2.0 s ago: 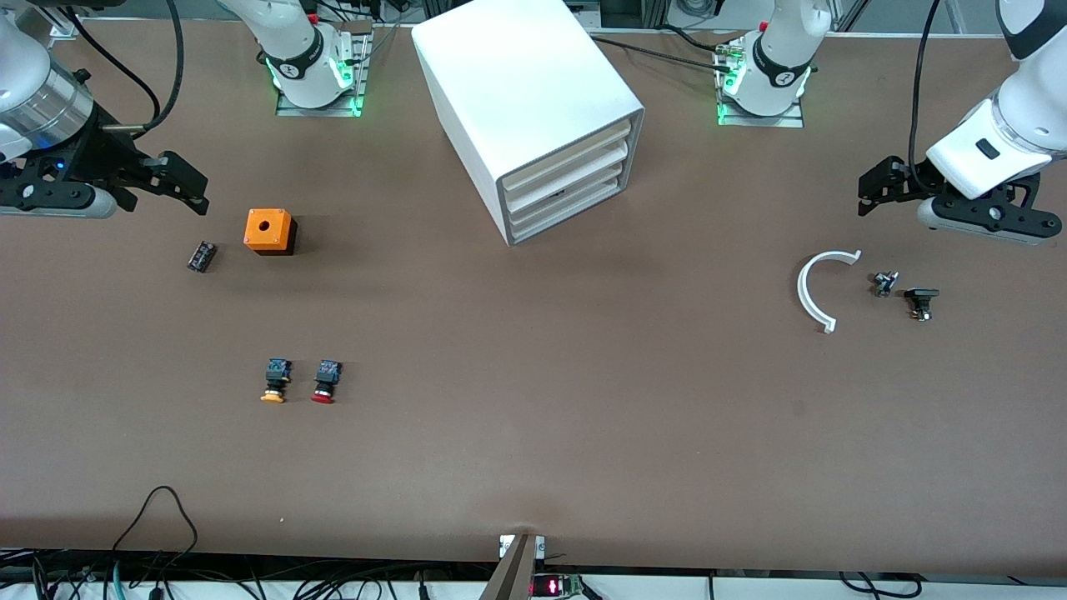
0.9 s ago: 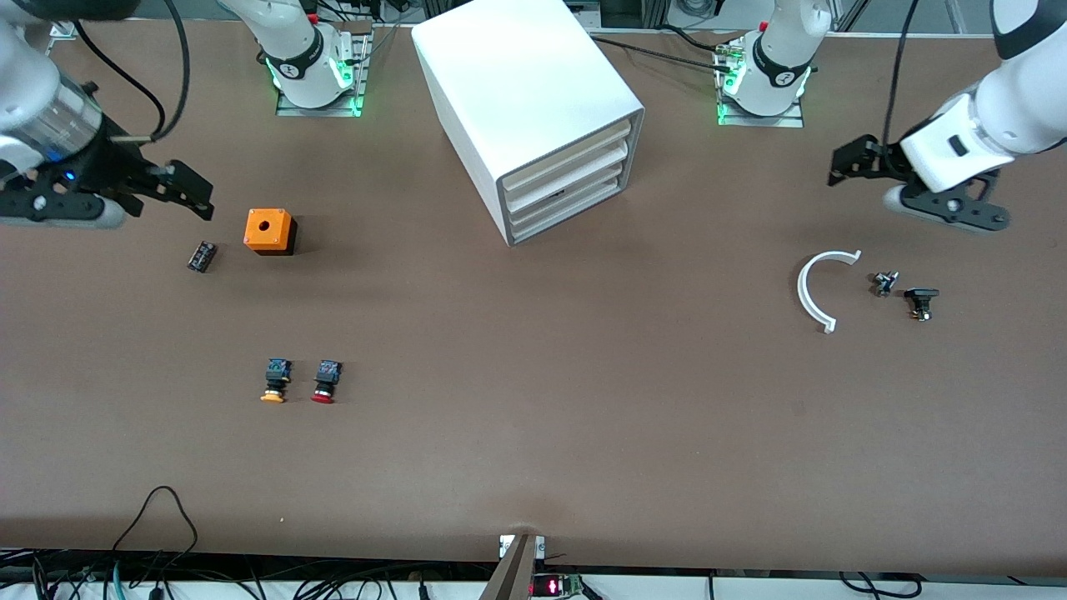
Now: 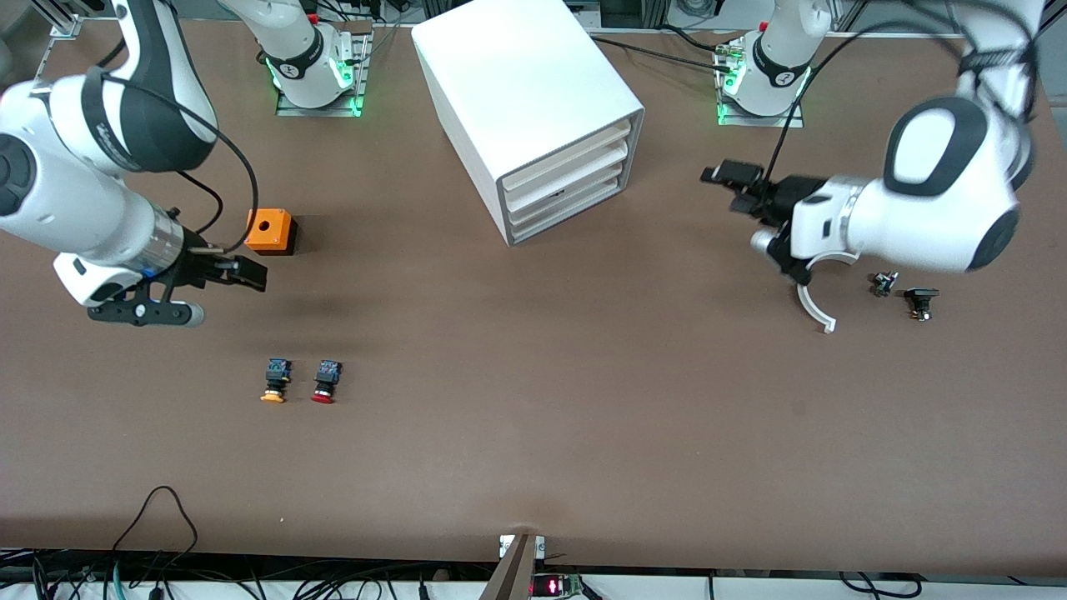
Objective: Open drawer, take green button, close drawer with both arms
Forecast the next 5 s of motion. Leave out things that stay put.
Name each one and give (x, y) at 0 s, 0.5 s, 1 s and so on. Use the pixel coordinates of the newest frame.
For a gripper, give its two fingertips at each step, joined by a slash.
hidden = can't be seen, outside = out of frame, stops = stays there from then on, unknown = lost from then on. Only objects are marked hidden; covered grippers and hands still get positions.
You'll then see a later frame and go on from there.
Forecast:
green push button: hidden hidden hidden hidden hidden hidden hidden (577, 240) (591, 265) (595, 273) (595, 273)
white drawer: (545, 168) (545, 168) (545, 168) (545, 168) (545, 168) (545, 168) (552, 178) (572, 207) (586, 229) (590, 237) (590, 237)
robot's left gripper: (703, 176)/(728, 204) (657, 213)/(668, 241) (626, 205)/(633, 233) (602, 188)/(604, 206) (591, 182)/(592, 196) (581, 179)/(581, 184) (586, 191)/(586, 195) (617, 234)/(618, 238) (635, 264)/(637, 270) (654, 254)/(665, 277) (709, 255)/(742, 278)
robot's right gripper: (205, 283)/(261, 286) (238, 296)/(288, 307) (258, 308)/(306, 322) (283, 314)/(330, 331) (311, 307)/(356, 328) (329, 306)/(374, 329) (347, 310)/(391, 336) (378, 311)/(421, 340) (441, 298)/(479, 332) (502, 279)/(536, 315) (554, 268)/(581, 305)

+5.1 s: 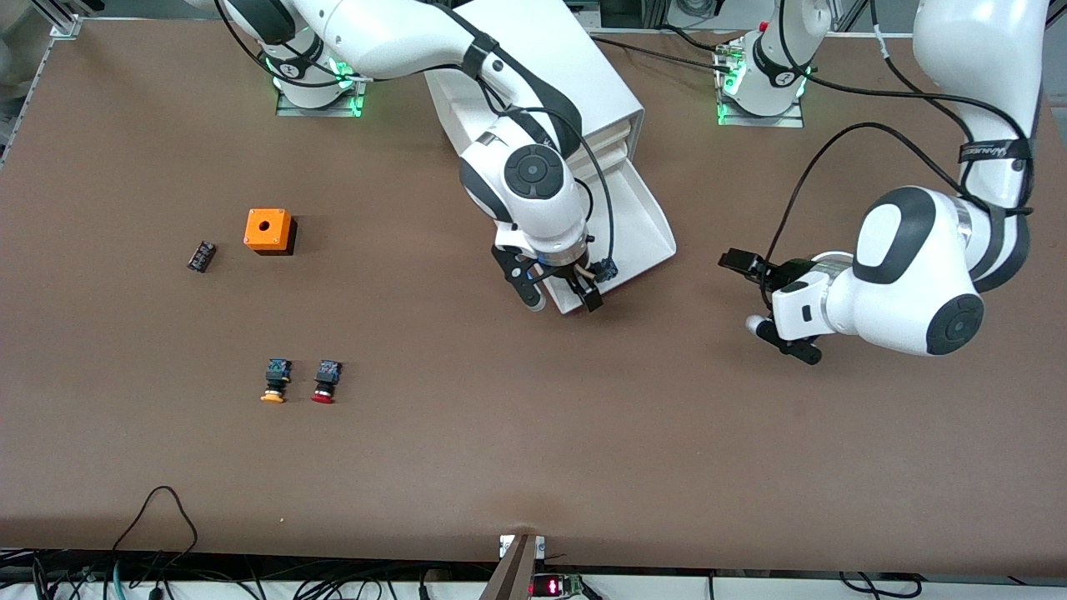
green push button: (595, 273) (595, 273) (595, 274) (595, 279) (578, 287) (524, 305) (448, 332) (374, 363) (367, 385) stops
white drawer: (590, 237) (590, 237) (590, 237) (590, 237) (590, 237) (590, 237) (590, 237) (589, 236) (584, 228) (567, 202) (555, 182)
robot's left gripper: (721, 259)/(758, 281) (762, 277)/(810, 302) (766, 282)/(816, 307) (765, 285)/(816, 304) (736, 296)/(786, 293) (669, 323)/(710, 309) (633, 307)/(671, 290) (623, 302)/(660, 283) (608, 287)/(646, 268) (585, 262)/(624, 246) (571, 243)/(610, 229)
robot's right gripper: (562, 267)/(588, 304) (582, 263)/(605, 298) (591, 264)/(608, 292) (594, 271)/(604, 286) (578, 279)/(589, 295) (522, 288)/(540, 301) (436, 318)/(458, 325) (362, 358)/(383, 362) (356, 381)/(376, 383) stops

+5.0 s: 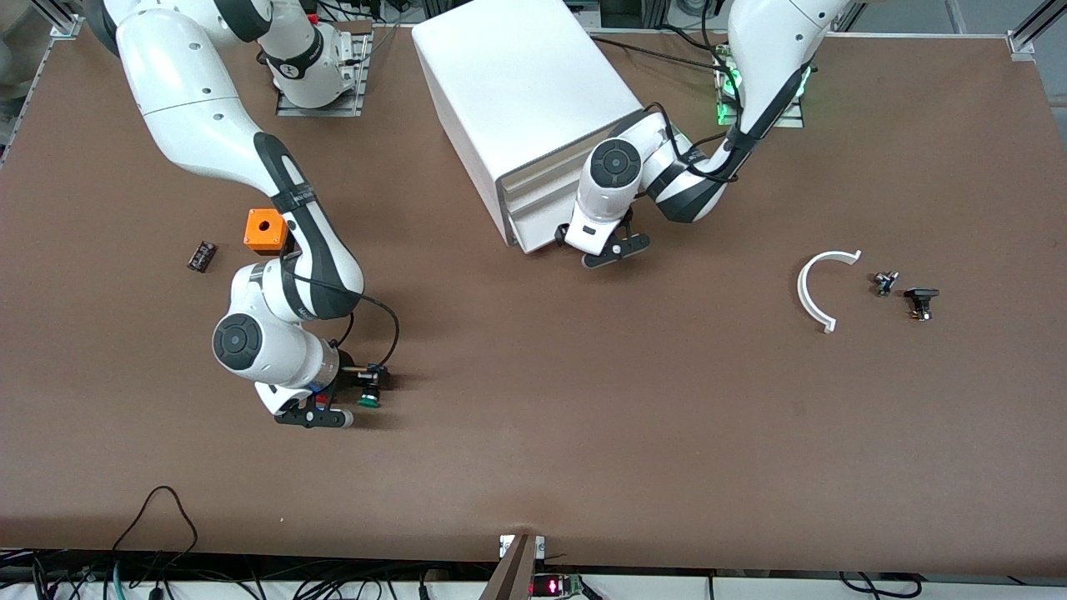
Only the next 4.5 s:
robot's left gripper: (569, 241)/(608, 227) (558, 224)/(596, 209) (553, 217)/(591, 203) (572, 231)/(614, 218) (646, 266)/(694, 260) (748, 283)/(803, 291) (849, 250)/(910, 268) (865, 230)/(927, 247) (871, 223)/(933, 236) (879, 203)/(943, 215)
robot's right gripper: (351, 382)/(382, 384) (329, 392)/(374, 394) (282, 380)/(333, 382) (196, 330)/(253, 336) (149, 255)/(212, 261) (118, 197)/(185, 205) (120, 183)/(185, 191) (138, 182)/(204, 188) stops

